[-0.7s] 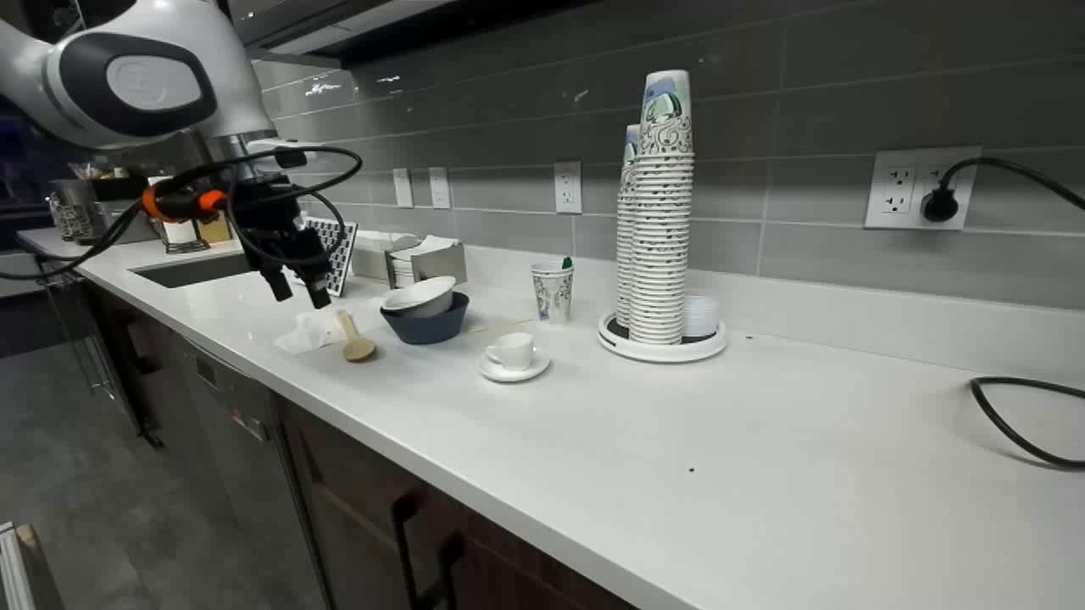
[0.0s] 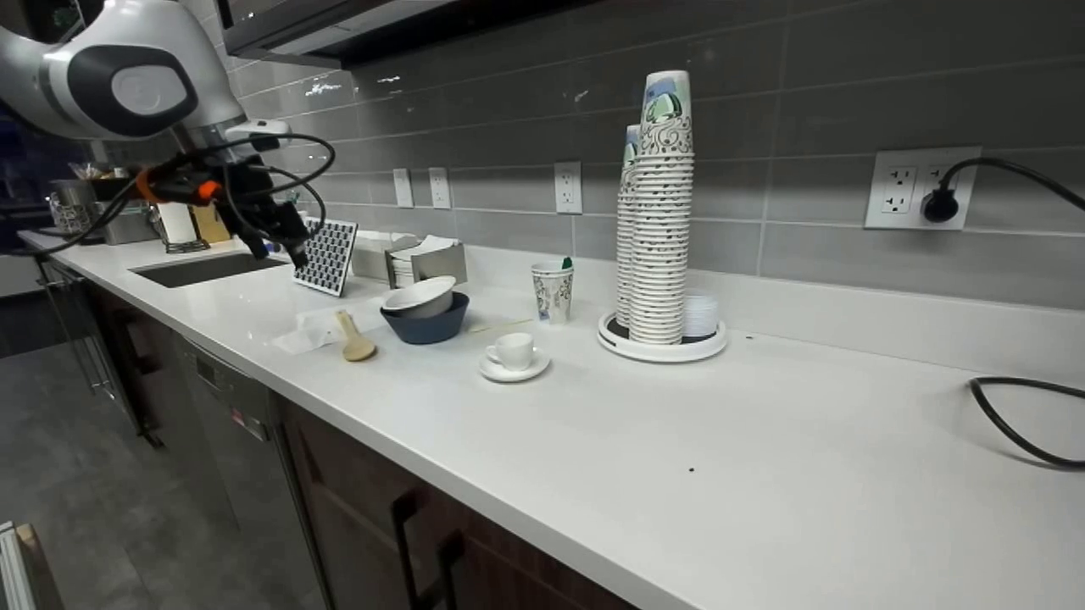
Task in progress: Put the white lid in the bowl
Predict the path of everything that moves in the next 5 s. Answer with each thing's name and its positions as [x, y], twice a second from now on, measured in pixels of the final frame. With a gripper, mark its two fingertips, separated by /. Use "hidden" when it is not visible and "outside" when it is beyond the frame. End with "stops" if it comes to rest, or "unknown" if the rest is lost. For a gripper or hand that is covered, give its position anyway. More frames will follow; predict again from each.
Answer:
gripper: [302, 265]/[266, 257] [320, 229]/[295, 227] [333, 229]/[310, 229] [331, 238]/[315, 233] [359, 260]/[347, 254] [376, 280]/[366, 273] [393, 283]/[389, 275] [399, 291]/[395, 282] [406, 303]/[404, 293] [404, 301]/[404, 298] [402, 291]/[402, 290]

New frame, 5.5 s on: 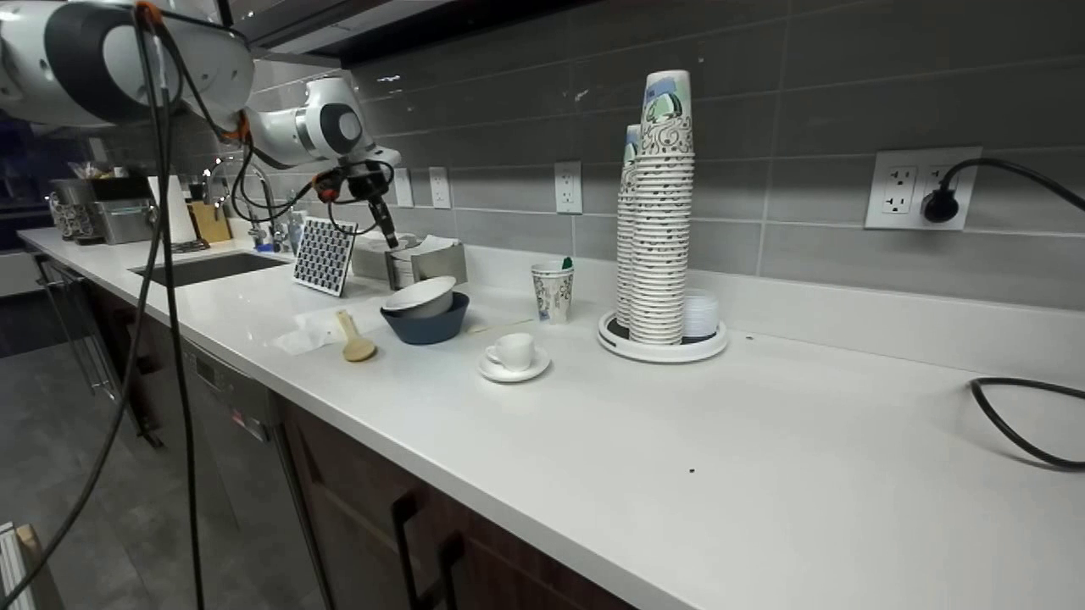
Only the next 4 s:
white lid: [402, 246] [392, 244] [386, 278] [394, 286] [403, 282] [408, 279] [412, 284] [411, 295] [410, 298]
gripper: [395, 245]/[394, 245] [386, 241]/[386, 241] [379, 271]/[379, 270] [384, 293]/[384, 293] [396, 281]/[396, 280] [397, 273]/[397, 273] [405, 281]/[405, 281] [407, 291]/[411, 286] [395, 280]/[403, 270]

